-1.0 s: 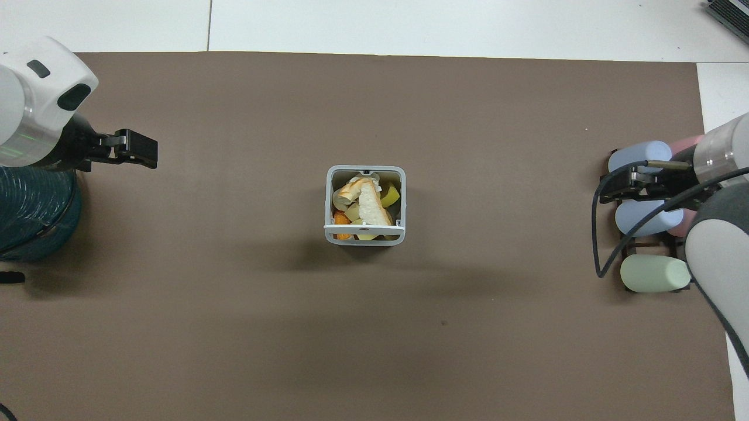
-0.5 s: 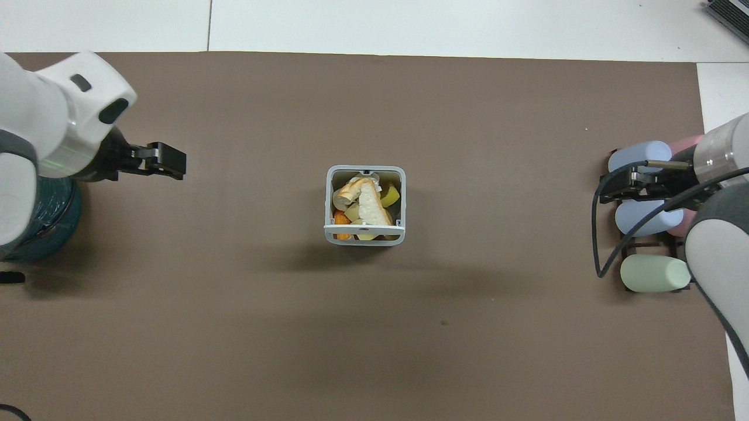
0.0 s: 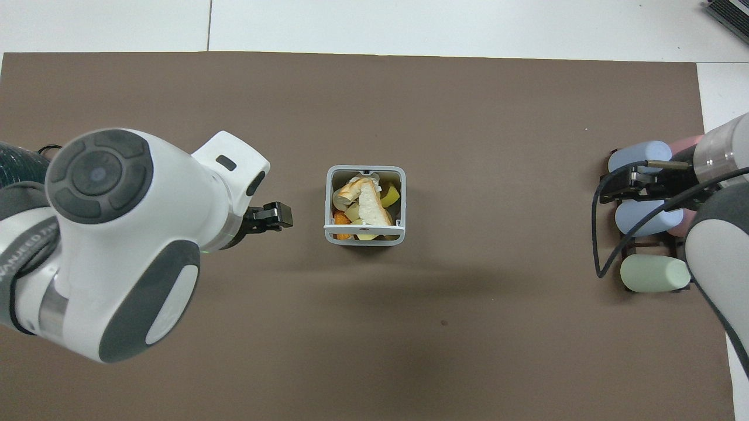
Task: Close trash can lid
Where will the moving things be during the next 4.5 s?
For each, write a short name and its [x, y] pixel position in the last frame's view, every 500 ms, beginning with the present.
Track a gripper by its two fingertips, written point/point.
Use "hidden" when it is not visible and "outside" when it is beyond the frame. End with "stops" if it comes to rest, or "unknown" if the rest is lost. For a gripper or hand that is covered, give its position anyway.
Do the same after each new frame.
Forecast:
white trash can lid: [365, 230] [365, 230] [365, 230] [365, 212] [365, 205] stops
left gripper: [289, 207]/[291, 226] [345, 249]/[349, 264] [377, 237]/[381, 250] [382, 197]/[388, 208] [380, 173]/[387, 184] [384, 168]/[391, 179] [374, 155]/[382, 166] [324, 130]/[330, 146] [218, 121]/[219, 150] [165, 116]/[163, 152]

